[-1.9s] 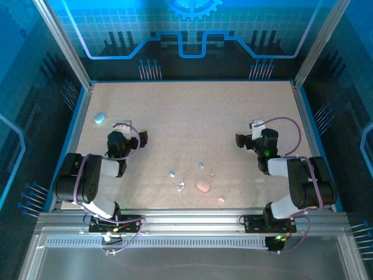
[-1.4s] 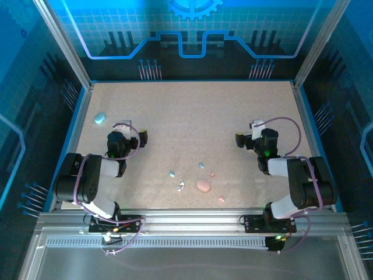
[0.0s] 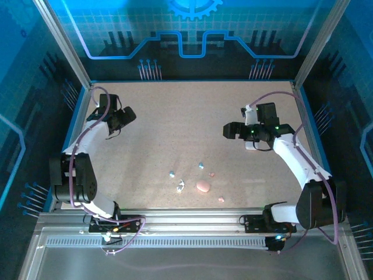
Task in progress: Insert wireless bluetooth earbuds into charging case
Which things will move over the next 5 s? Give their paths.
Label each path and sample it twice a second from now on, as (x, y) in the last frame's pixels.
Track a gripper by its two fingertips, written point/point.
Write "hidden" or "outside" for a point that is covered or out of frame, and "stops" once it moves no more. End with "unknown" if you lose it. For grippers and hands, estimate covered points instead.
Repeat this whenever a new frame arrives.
pink earbud charging case: (203, 186) (203, 186) (203, 186) (203, 186) (199, 189) (199, 169) (198, 149) (198, 142) (200, 139) stops
robot's left gripper: (114, 125)/(130, 116) (133, 135)/(149, 128) (138, 138)/(155, 131) (140, 136)/(157, 130) (141, 136)/(158, 131) (149, 135)/(164, 131) (180, 138)/(191, 137) (196, 141)/(198, 140) (199, 136)/(201, 135) stops
robot's right gripper: (225, 129)/(239, 132) (199, 166)/(210, 162) (204, 192)/(214, 182) (201, 193)/(209, 182) (199, 193)/(204, 185) (198, 183)/(202, 177) (200, 149)/(205, 144) (195, 146)/(200, 140) (199, 144)/(205, 134) (199, 142)/(204, 133) (202, 141)/(205, 134)

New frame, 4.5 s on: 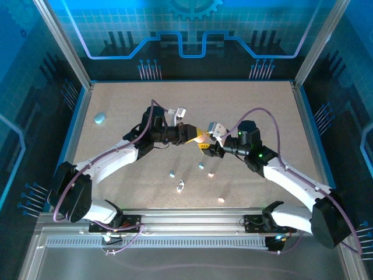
robot's left gripper: (199, 134)/(202, 133) (199, 134)/(203, 133) (194, 131)/(199, 140) (196, 132)/(199, 142) stops
robot's right gripper: (199, 142)/(204, 133) (202, 141)/(205, 134) (203, 139)/(204, 133) (202, 142)/(203, 136) (202, 141)/(202, 136) (201, 142)/(202, 137) (202, 142)/(202, 136) (202, 142)/(202, 136) (202, 143)/(202, 136) (203, 140)/(205, 132) (204, 133)/(207, 126)

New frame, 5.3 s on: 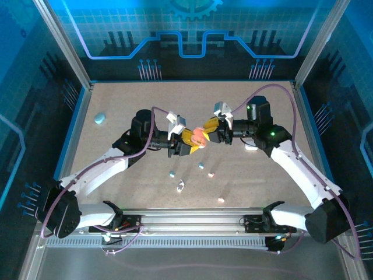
pink earbud charging case: (199, 137) (199, 136) (200, 137) (200, 138) (199, 137) (199, 136) (199, 136) (199, 135) (198, 131) (193, 126) (187, 121)
robot's left gripper: (198, 138)/(198, 145) (198, 138)/(199, 145) (199, 138)/(201, 149) (200, 137)/(202, 149) (201, 136)/(202, 148) (200, 135)/(202, 148) (201, 135)/(202, 147) (201, 138)/(202, 145) (200, 135)/(202, 141) (194, 127)/(197, 134) (189, 123)/(193, 129)
robot's right gripper: (203, 131)/(205, 126) (201, 133)/(202, 131) (201, 132)/(201, 131) (200, 133)/(200, 131) (200, 131)/(201, 129) (201, 130)/(201, 128) (200, 130)/(201, 128) (200, 130)/(201, 127) (203, 127)/(208, 119) (235, 124)/(242, 125) (219, 177)/(225, 179)

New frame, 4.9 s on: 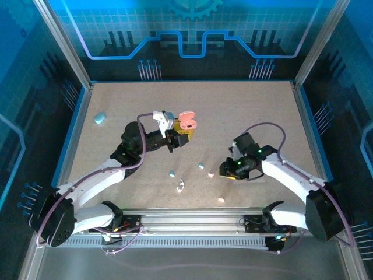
pink earbud: (221, 199) (221, 199) (221, 199) (222, 199) (224, 196) (231, 183) hidden (228, 180) (225, 180) (221, 180) (218, 180)
robot's right gripper: (221, 172)/(227, 175) (220, 189)/(228, 191) (217, 195)/(225, 195) (216, 198)/(224, 198) (220, 194)/(225, 194) (229, 178)/(234, 179) (224, 180)/(230, 182) (227, 176)/(235, 178) (223, 176)/(229, 178) (218, 175)/(225, 176) (218, 172)/(224, 173)

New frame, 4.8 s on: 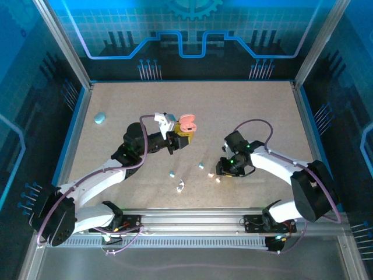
pink earbud charging case: (188, 123) (187, 123) (187, 123) (187, 123) (187, 123) (187, 123) (187, 123) (189, 125) (195, 130) (198, 131) (199, 131)
pink earbud: (218, 180) (218, 180) (219, 180) (219, 180) (219, 180) (219, 180) (219, 179) (219, 178) hidden (205, 133) (203, 132)
robot's left gripper: (189, 126)/(193, 132) (189, 125)/(193, 132) (189, 125)/(193, 131) (189, 125)/(193, 131) (189, 125)/(193, 131) (189, 125)/(193, 131) (189, 125)/(193, 131) (190, 126)/(193, 132) (197, 132)/(200, 139) (200, 132)/(203, 139) (202, 132)/(204, 139)
robot's right gripper: (218, 172)/(224, 173) (216, 176)/(222, 177) (215, 174)/(220, 175) (216, 177)/(221, 177) (216, 177)/(221, 177) (216, 176)/(221, 177) (217, 176)/(221, 177) (217, 162)/(220, 162) (209, 130)/(211, 131) (204, 125)/(205, 127) (203, 125)/(203, 127)

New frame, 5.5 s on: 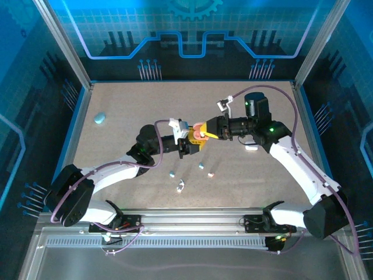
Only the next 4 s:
pink earbud charging case: (200, 132) (201, 132) (202, 132) (203, 132) (203, 132) (203, 132) (203, 131) (203, 129) (190, 124)
pink earbud: (202, 134) (200, 135) (199, 137) hidden hidden hidden hidden (177, 166) (178, 166)
robot's left gripper: (204, 132)/(206, 140) (205, 133)/(207, 140) (205, 133)/(208, 140) (205, 133)/(208, 140) (206, 133)/(209, 140) (206, 132)/(209, 140) (206, 132)/(209, 139) (205, 130)/(208, 137) (194, 125)/(198, 130)
robot's right gripper: (201, 128)/(202, 130) (199, 129)/(201, 131) (198, 130)/(201, 131) (197, 130)/(200, 131) (198, 130)/(202, 130) (198, 130)/(202, 131) (197, 131)/(202, 131) (198, 131)/(203, 131) (221, 136)/(228, 137)

